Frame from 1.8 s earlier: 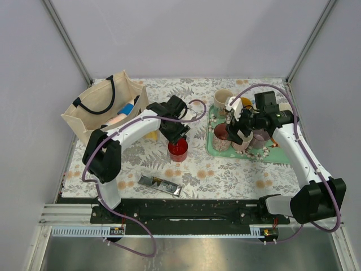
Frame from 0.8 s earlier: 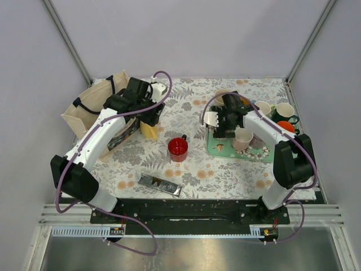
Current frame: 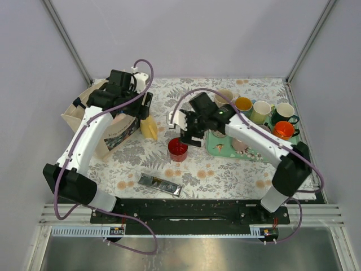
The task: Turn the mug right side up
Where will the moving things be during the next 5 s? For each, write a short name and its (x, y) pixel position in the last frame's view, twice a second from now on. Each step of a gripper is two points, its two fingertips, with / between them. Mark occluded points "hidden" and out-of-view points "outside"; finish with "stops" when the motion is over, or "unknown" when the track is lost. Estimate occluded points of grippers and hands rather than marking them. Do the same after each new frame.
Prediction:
red mug: (178, 149) (178, 149) (190, 146) (202, 143) (212, 140) (215, 140) (217, 140) stops
robot's left gripper: (135, 110)/(149, 115) (125, 110)/(141, 116) (124, 113)/(139, 119) (125, 112)/(141, 117) (127, 108)/(142, 114) (128, 108)/(143, 113) (128, 110)/(143, 116) (137, 120)/(150, 126) (152, 103)/(165, 115) (147, 114)/(160, 123) (145, 119)/(159, 124)
robot's right gripper: (188, 144)/(188, 126) (170, 162)/(173, 150) (170, 155)/(170, 154) (186, 153)/(186, 153) (207, 139)/(207, 139) (210, 138)/(210, 138) (208, 140)/(211, 139) (201, 137)/(208, 132) (204, 142)/(211, 137) (202, 144)/(208, 138) (202, 147)/(208, 141)

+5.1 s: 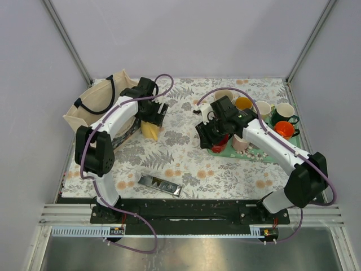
yellow mug: (149, 128) (156, 132) (161, 134) (165, 137) (170, 139) (175, 132) (180, 124) (180, 120) (179, 116) stops
robot's left gripper: (148, 122)/(161, 127) (158, 127)/(170, 131) (171, 130)/(182, 137) (150, 102)/(163, 111) (144, 104)/(158, 114) (135, 100)/(151, 111) (146, 118)/(154, 135) (166, 112)/(171, 124) (169, 109)/(173, 120) (165, 113)/(169, 124) (174, 107)/(175, 109)
robot's right gripper: (201, 147)/(208, 141) (200, 145)/(206, 140) (199, 149)/(206, 140) (189, 150)/(197, 138) (176, 154)/(183, 146) (180, 148)/(181, 146) (188, 135)/(189, 134) (187, 131)/(187, 132) (183, 125)/(183, 126) (183, 125)/(184, 126) (185, 122)/(185, 126)

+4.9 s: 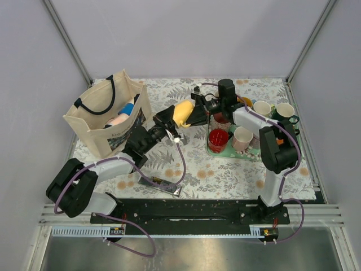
yellow mug: (182, 113) (173, 128) (169, 142) (172, 147) (175, 146) (175, 145) (175, 145) (177, 145) (180, 136) (239, 140) (282, 146)
robot's left gripper: (174, 107)/(175, 108) (166, 116)/(166, 118) (160, 139)/(161, 141) (165, 143)/(166, 145) (168, 138)/(172, 143) (154, 101)/(167, 110) (125, 98)/(147, 104) (110, 102)/(134, 105) (114, 96)/(137, 100) (127, 86)/(147, 90) (135, 86)/(153, 92)
robot's right gripper: (186, 124)/(186, 125) (186, 112)/(185, 121) (195, 90)/(204, 90) (215, 103)/(231, 97) (214, 110)/(227, 101) (207, 123)/(215, 112) (182, 150)/(181, 138) (179, 156)/(177, 150) (179, 147)/(179, 147) (235, 130)/(235, 130) (278, 151)/(278, 151)

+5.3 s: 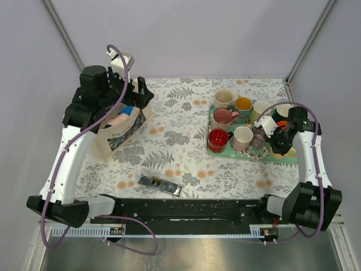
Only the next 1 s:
robot's right gripper: (275, 151)/(275, 151) (274, 149)/(274, 149) (273, 140)/(286, 127)

